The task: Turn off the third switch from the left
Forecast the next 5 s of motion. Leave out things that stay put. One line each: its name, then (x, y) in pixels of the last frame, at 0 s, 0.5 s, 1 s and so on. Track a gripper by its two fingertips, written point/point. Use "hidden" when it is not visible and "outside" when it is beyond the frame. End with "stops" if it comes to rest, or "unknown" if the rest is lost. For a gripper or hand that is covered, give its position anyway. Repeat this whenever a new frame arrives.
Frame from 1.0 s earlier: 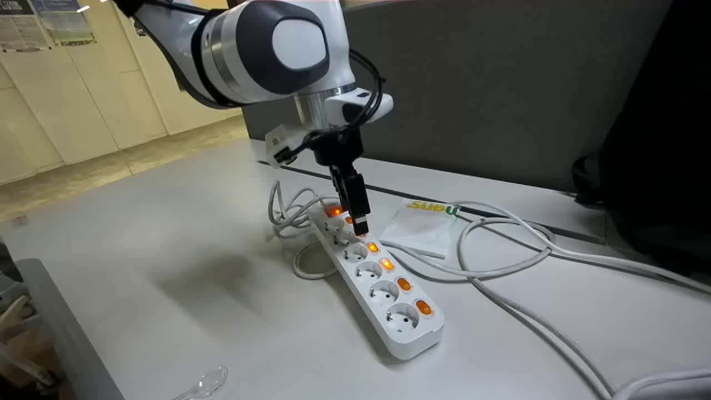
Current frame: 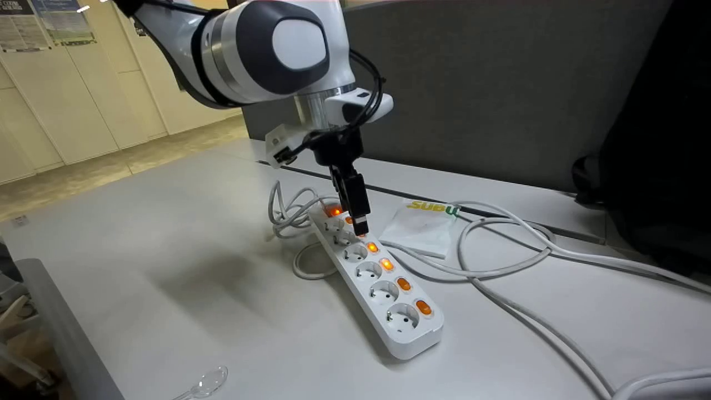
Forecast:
gripper: (362, 233)/(349, 211) (363, 230)/(348, 208) (362, 211)/(350, 195) (358, 214)/(356, 209) (363, 216)/(362, 216) (363, 220)/(363, 220) (366, 225)/(366, 225) (366, 225)/(366, 225) (365, 226)/(365, 226) (366, 227)/(366, 226) (377, 227)/(377, 227)

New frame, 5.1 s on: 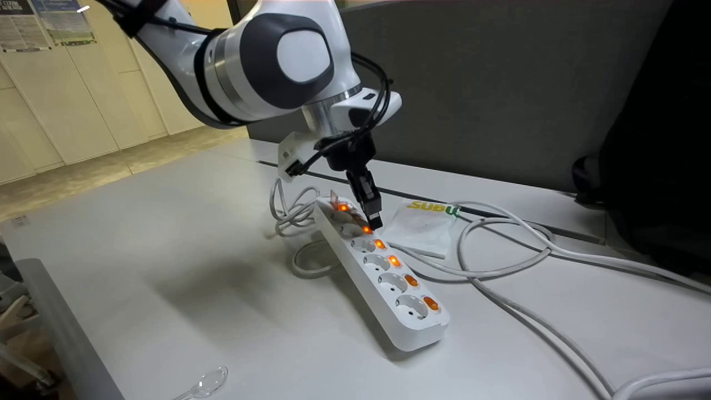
white power strip with orange switches: (379, 272) (370, 278) (360, 284) stops
gripper: (377, 227)/(377, 227) (366, 230)/(366, 229) (357, 233)/(357, 233) (352, 229)/(352, 228) (343, 225)/(343, 225) (342, 222)/(342, 222) (348, 226)/(347, 226) (350, 231)/(350, 230) stops

